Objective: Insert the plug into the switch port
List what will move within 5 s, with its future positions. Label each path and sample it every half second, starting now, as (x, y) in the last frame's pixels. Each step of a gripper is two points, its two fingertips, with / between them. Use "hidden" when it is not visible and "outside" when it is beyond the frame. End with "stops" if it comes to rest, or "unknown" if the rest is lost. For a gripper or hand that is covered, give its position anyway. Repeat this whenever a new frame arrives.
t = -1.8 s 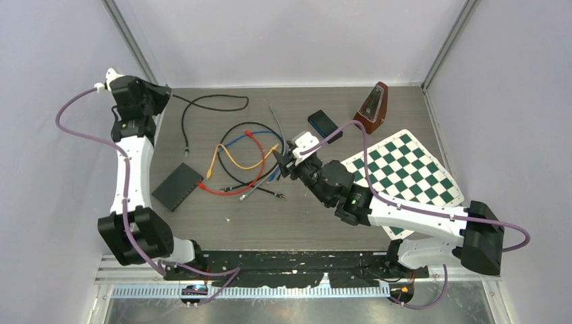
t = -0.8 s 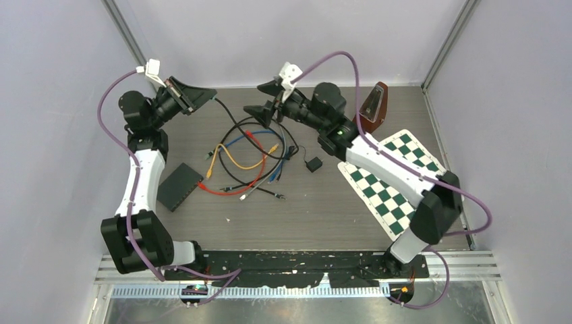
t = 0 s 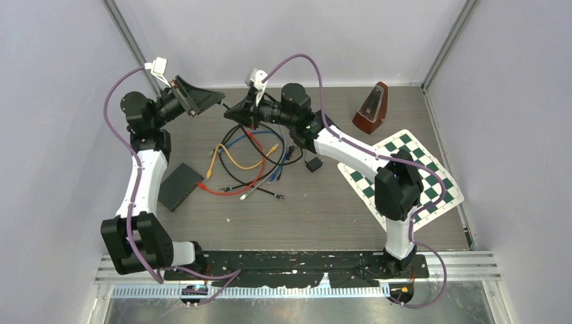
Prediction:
long black cable: (265, 143) (266, 146) (286, 110) (305, 87) (315, 144) (303, 189) (282, 207) stops
robot's left gripper: (220, 94)/(223, 93) (215, 103)/(222, 100) (192, 113)/(203, 106) (186, 146)/(198, 133) (167, 167)/(183, 144) (160, 172)/(175, 148) (163, 176)/(172, 156) (193, 179)/(199, 164) (200, 181)/(203, 168) (203, 180)/(203, 175) (203, 179)/(203, 176)
robot's right gripper: (225, 114)/(226, 114) (234, 119)/(234, 118) (248, 81)/(249, 80) outside (268, 98)/(269, 97) (236, 181)/(236, 180) (209, 195)/(210, 194) (216, 188)/(217, 188) (216, 188)/(217, 187) (210, 193)/(211, 192) (203, 193)/(207, 187)

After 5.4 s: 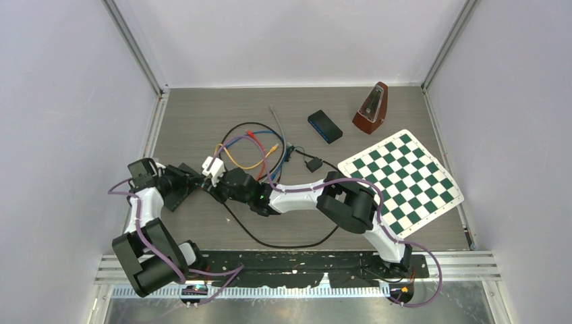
robot's left gripper: (203, 179)/(203, 177) (194, 186)/(199, 171) (155, 173)/(163, 159) (158, 177)/(166, 166) (165, 183)/(173, 172) (169, 186)/(176, 176) (175, 188)/(181, 178) (177, 185)/(183, 175) (157, 172)/(164, 163) (162, 175)/(170, 166) (170, 175)/(176, 167)

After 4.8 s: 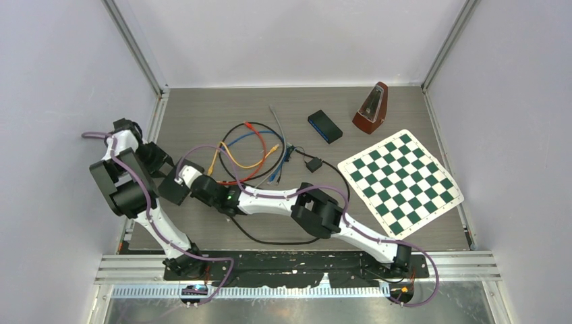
robot's left gripper: (168, 175)/(175, 167) (172, 175)/(179, 167) (182, 177)/(187, 170) (168, 172)/(175, 165) (161, 162)/(168, 154) (169, 167)/(175, 160) (173, 172)/(179, 165) stops

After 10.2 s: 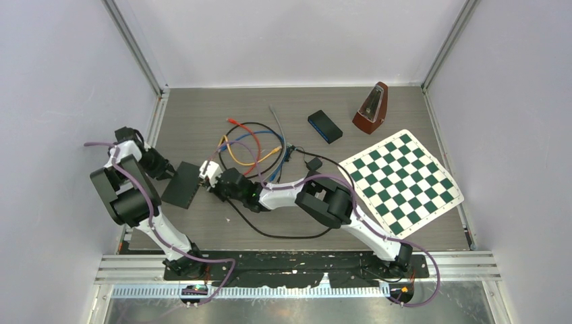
robot's left gripper: (174, 176)/(177, 173) (174, 169)/(176, 166) (177, 168)/(180, 162) (175, 161)/(180, 153) (195, 182)/(202, 174) (213, 197)/(222, 191) (221, 194)/(230, 188) (226, 191)/(235, 188) (229, 193)/(237, 189) (232, 194)/(241, 191) (233, 195)/(242, 192)
robot's right gripper: (208, 188)/(208, 187) (204, 186)/(205, 185) (200, 187)/(203, 182) (213, 188)/(217, 179) (235, 173)/(245, 163) (274, 172)/(287, 165) (282, 151)/(295, 148) (279, 128)/(287, 126) (283, 132)/(289, 130) (282, 135)/(288, 134) (285, 135)/(286, 135)

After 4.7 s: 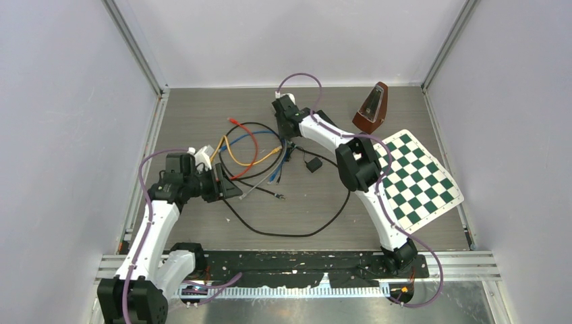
grey ethernet cable: (276, 156) (278, 154) (291, 129) (301, 138) (308, 176) (309, 182) (306, 181) (306, 179) (308, 180) (309, 182) (302, 174)
robot's left gripper: (233, 194)/(242, 192) (233, 194)/(242, 191) (226, 178)/(237, 175) (240, 141)/(247, 142) (244, 131)/(250, 136) (248, 136)/(248, 137) (249, 136)/(250, 138) (255, 137)/(256, 139) (257, 138)/(257, 140) (248, 122)/(259, 136) (170, 133)/(192, 123)
robot's right gripper: (283, 136)/(289, 135) (285, 132)/(285, 132) (293, 88)/(294, 88) (296, 127)/(297, 126) (295, 157)/(295, 157) (295, 161)/(295, 160) (278, 146)/(282, 130) (265, 153)/(265, 139) (258, 148)/(257, 143) (260, 148)/(260, 147) (267, 118)/(267, 116)

